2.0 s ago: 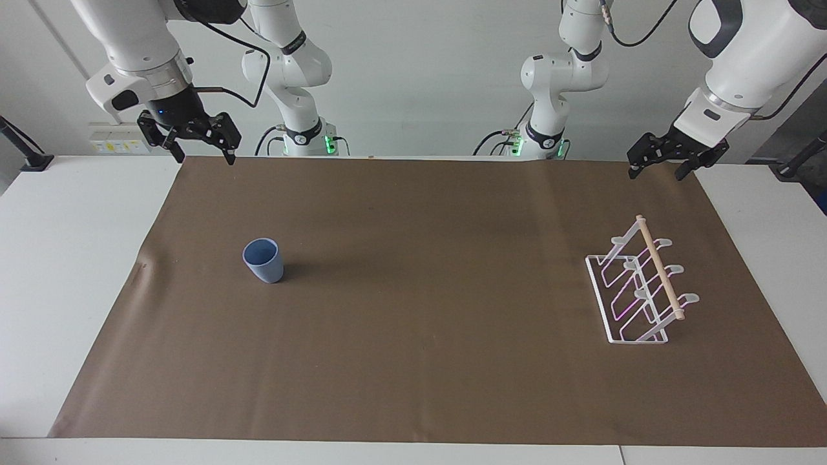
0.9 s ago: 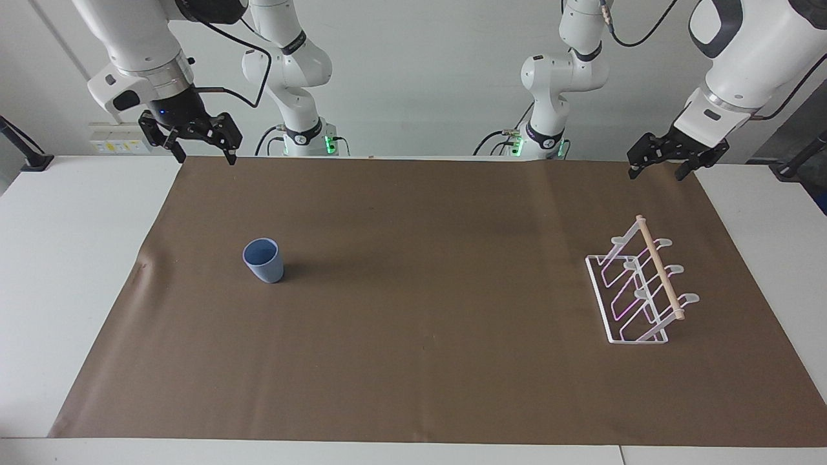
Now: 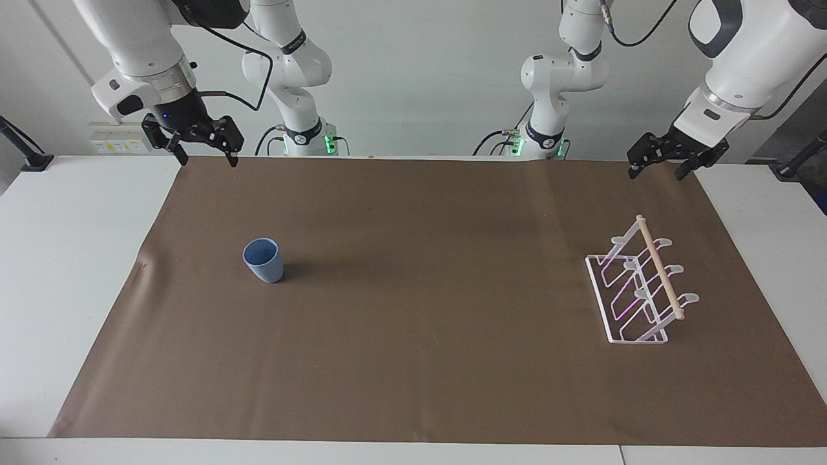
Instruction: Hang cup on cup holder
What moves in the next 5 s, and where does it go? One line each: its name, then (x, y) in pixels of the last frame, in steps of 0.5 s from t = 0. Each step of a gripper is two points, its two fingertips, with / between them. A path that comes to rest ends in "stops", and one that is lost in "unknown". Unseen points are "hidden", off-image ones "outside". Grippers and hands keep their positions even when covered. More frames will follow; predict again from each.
robot's right gripper: (187, 162)/(233, 164) (184, 172)/(230, 172) (185, 197)/(230, 197) (205, 227)/(246, 227) (218, 257)/(257, 256) (227, 262)/(264, 261) (226, 262)/(263, 260) (234, 264)/(264, 261) (237, 265)/(258, 263) (238, 265)/(258, 263) (249, 263)/(250, 263)

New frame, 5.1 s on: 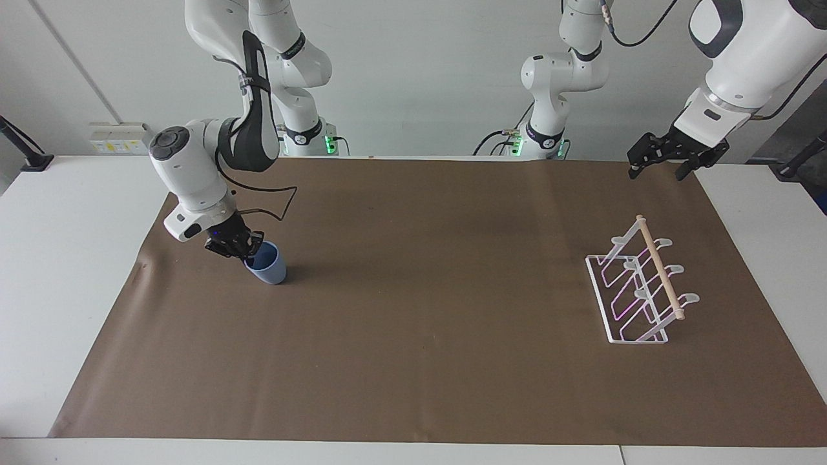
blue cup: (266, 262) (264, 255) (266, 252) (321, 236) (356, 221) (377, 205) (394, 195) (414, 195) (429, 198) stops
robot's left gripper: (635, 176)/(678, 176) (633, 176)/(677, 176) (631, 176)/(675, 177) (626, 177)/(668, 177) (595, 193)/(621, 186) (554, 225)/(563, 206) (527, 246)/(521, 217) (482, 234)/(475, 203) (476, 236)/(466, 204) (454, 225)/(448, 192) (454, 222)/(444, 187)
robot's right gripper: (249, 263)/(251, 263) (246, 256)/(248, 256) (262, 247)/(264, 247) (300, 241)/(302, 241) (338, 230)/(339, 229) (359, 211)/(359, 210) (377, 203)/(377, 202) (405, 201)/(405, 201) (413, 202)/(413, 201) stops

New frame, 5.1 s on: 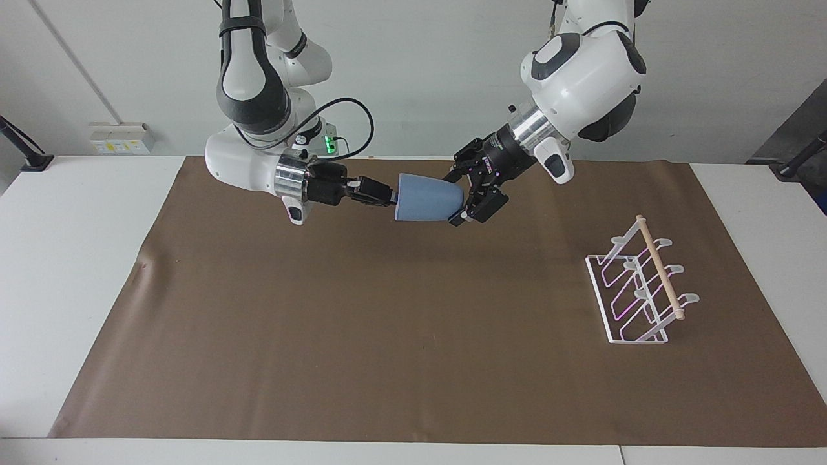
blue cup: (429, 198) (429, 198) (429, 198) (429, 198) (429, 200) (428, 203) (433, 206) (471, 221) (517, 238) (559, 253) (628, 262)
robot's left gripper: (455, 222)/(444, 187) (454, 217)/(437, 182) (441, 221)/(423, 187) (441, 219)/(425, 190) (442, 219)/(426, 189) (444, 219)/(429, 191) (452, 222)/(435, 194) (492, 237)/(473, 209) (551, 256)/(532, 231) (596, 268)/(583, 246) (650, 273)/(640, 250)
robot's right gripper: (413, 202)/(413, 202) (413, 202)/(413, 202) (412, 204)/(412, 203) (412, 203)/(412, 203) (413, 203)/(413, 202) (411, 205)/(412, 203) (410, 206)/(411, 202) (395, 213)/(399, 206) (356, 228)/(376, 220) (306, 246)/(340, 240) (256, 239)/(298, 236)

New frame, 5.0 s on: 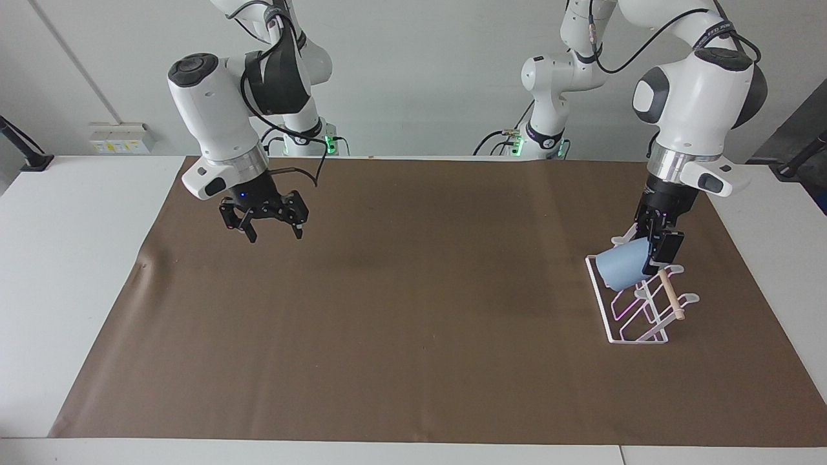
blue cup: (628, 262) (652, 274) (653, 284) (643, 290) (637, 290) (636, 295) (627, 302) stops
robot's left gripper: (649, 273)/(639, 250) (664, 283)/(665, 260) (660, 297)/(667, 275) (645, 301)/(656, 280) (643, 300)/(654, 280) (645, 299)/(659, 278) (650, 295)/(666, 271) (653, 280)/(675, 257) (645, 247)/(681, 234) (658, 220)/(700, 215) (652, 193)/(696, 191)
robot's right gripper: (257, 239)/(299, 236) (217, 205)/(261, 204) (205, 188)/(249, 187) (193, 178)/(236, 181) (191, 169)/(233, 173) (189, 169)/(232, 173) stops

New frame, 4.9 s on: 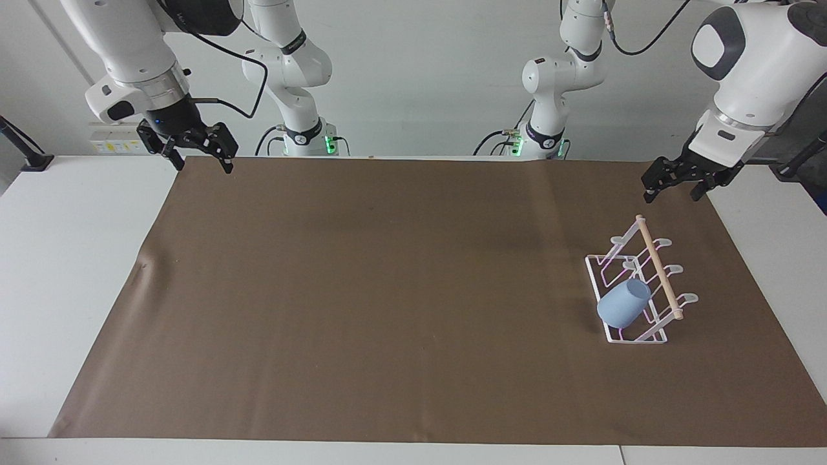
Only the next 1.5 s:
robot's left gripper: (650, 197)/(694, 195) (659, 185)/(703, 183) (656, 177)/(701, 176) (653, 176)/(697, 176)

